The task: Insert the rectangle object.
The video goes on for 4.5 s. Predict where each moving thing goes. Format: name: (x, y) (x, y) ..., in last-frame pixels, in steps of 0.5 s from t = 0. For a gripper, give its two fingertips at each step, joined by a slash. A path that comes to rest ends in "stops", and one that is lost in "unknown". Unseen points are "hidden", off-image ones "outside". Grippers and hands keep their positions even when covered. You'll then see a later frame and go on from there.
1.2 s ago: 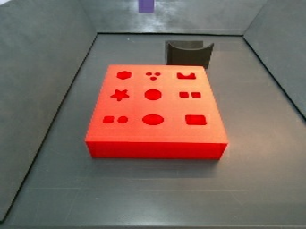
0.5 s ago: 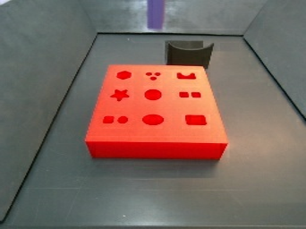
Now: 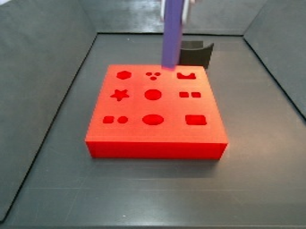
purple rectangular block: (172, 32) (185, 68) (189, 76) (203, 82) (204, 87) (207, 88) (210, 89) (199, 96) (200, 99) (199, 108)
white robot gripper with metal fingers: (163, 20)/(185, 23) (175, 58)/(197, 65) (181, 64)/(198, 73) (196, 68)/(211, 80) (202, 73)/(209, 86) (206, 75)/(211, 88) (210, 76)/(213, 89) (200, 84)/(202, 97) (201, 87)/(203, 99) (200, 97)/(201, 109)

